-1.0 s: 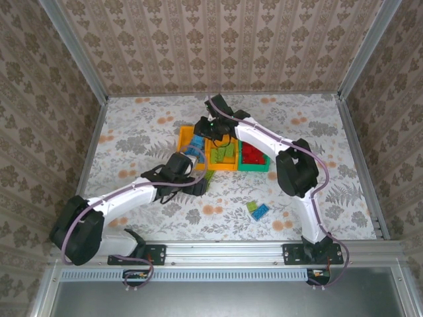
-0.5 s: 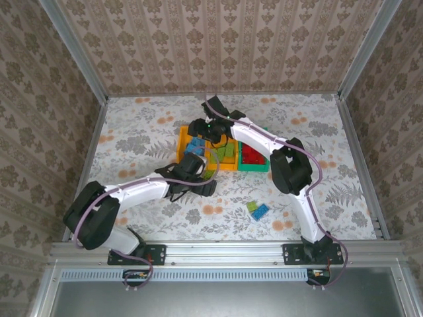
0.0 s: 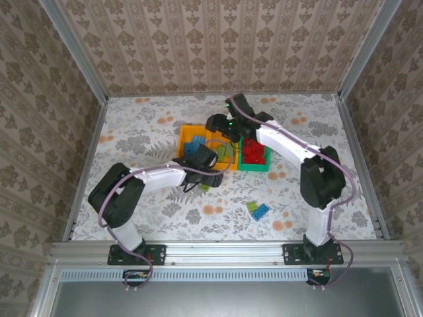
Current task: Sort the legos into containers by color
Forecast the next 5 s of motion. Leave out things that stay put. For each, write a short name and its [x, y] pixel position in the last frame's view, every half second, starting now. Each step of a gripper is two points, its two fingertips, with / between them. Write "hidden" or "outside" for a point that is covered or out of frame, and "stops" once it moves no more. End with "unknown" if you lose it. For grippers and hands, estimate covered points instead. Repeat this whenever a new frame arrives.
small green lego brick: [252, 206] [252, 206] [252, 206] [252, 206] [252, 206] [251, 208] [240, 185] [227, 156] [221, 145] [221, 145] hidden
robot's left gripper: [201, 172]/[217, 178] [207, 176]/[214, 178] [212, 155]/[219, 157] [216, 141]/[226, 143] [204, 141]/[225, 144] [185, 155]/[207, 158] [178, 170]/[200, 173] [191, 186]/[210, 194] [195, 188]/[211, 195] [203, 186]/[208, 189] [216, 142]/[223, 144]
robot's right gripper: [209, 127]/[223, 134] [240, 131]/[255, 139] [251, 168]/[268, 170] [241, 197]/[257, 194] [243, 204]/[255, 201] [245, 208]/[254, 205] [235, 186]/[240, 185] [226, 138]/[231, 140] [221, 136]/[232, 139] [231, 135]/[247, 140] [258, 173]/[276, 179]

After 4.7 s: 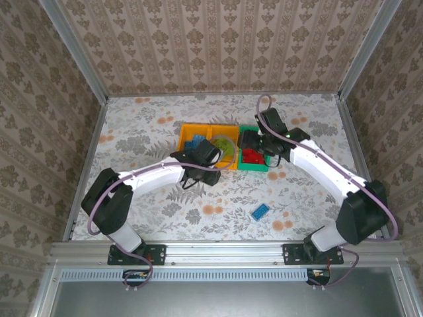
blue lego brick: [260, 212] [260, 212] [260, 212] [251, 201] [229, 172] [202, 148] [198, 142] [200, 140] stops
robot's left gripper: [209, 174]/[214, 177] [221, 136]/[227, 138] [220, 139]/[235, 143] [205, 134]/[226, 140] [169, 151]/[192, 152] [144, 172]/[167, 166] [144, 174]/[166, 168] [136, 174]/[159, 167] [119, 164]/[144, 160] [125, 160]/[148, 159] [124, 154]/[146, 152]
robot's right gripper: [242, 142]/[259, 146] [264, 192]/[280, 203] [253, 198]/[266, 213] [255, 209]/[265, 217] [232, 174]/[237, 177] [196, 142]/[201, 144] [188, 132]/[205, 139] [237, 127]/[261, 127] [287, 149]/[311, 151] [289, 146]/[312, 149] [286, 145]/[310, 147]

